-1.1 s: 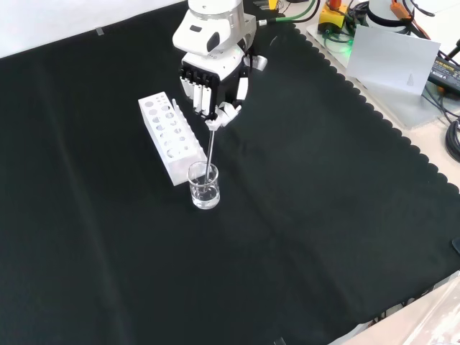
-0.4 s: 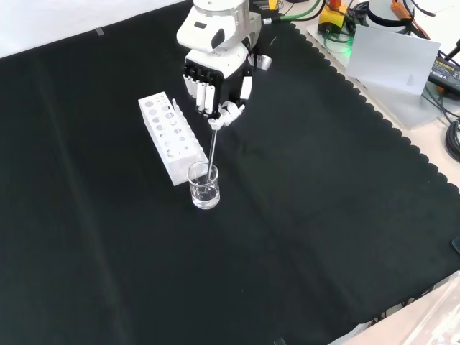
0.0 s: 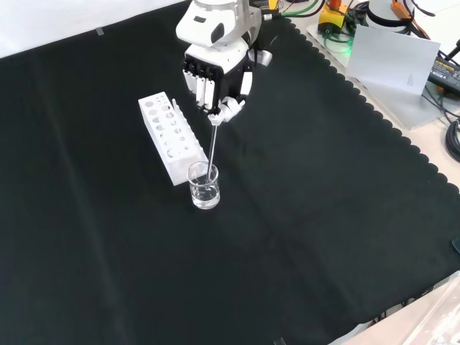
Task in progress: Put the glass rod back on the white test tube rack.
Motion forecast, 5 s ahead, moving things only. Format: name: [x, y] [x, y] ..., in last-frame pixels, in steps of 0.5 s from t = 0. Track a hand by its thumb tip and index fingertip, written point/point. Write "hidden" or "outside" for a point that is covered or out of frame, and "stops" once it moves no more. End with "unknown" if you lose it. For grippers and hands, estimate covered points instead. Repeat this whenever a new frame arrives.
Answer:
glass rod: [213, 147] [209, 133] [204, 118] [192, 93] [174, 66] [168, 57] [164, 54] [161, 55] [161, 59] [161, 64] [159, 69]
five-fingered robot hand: [221, 117]/[214, 121] [218, 102]/[211, 105] [213, 87]/[206, 90] [202, 59]/[194, 62] [183, 31]/[175, 33] [176, 23]/[167, 25] [172, 21]/[163, 23] [168, 22]/[160, 25] [167, 27]/[159, 30] [166, 33]/[158, 36] [165, 38]/[156, 41]

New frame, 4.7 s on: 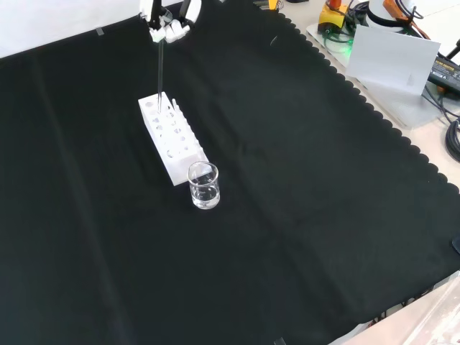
glass rod: [160, 66] [159, 70] [159, 73] [156, 76] [155, 80] [156, 89] [156, 98] [156, 103] [156, 109] stops
five-fingered robot hand: [166, 35]/[157, 38] [164, 40]/[155, 42] [164, 43]/[155, 45] [161, 46]/[152, 48] [160, 50]/[151, 53] [160, 60]/[151, 63] [159, 70]/[150, 73] [158, 75]/[149, 79] [158, 82]/[149, 86] [160, 84]/[144, 88] [164, 79]/[133, 84]

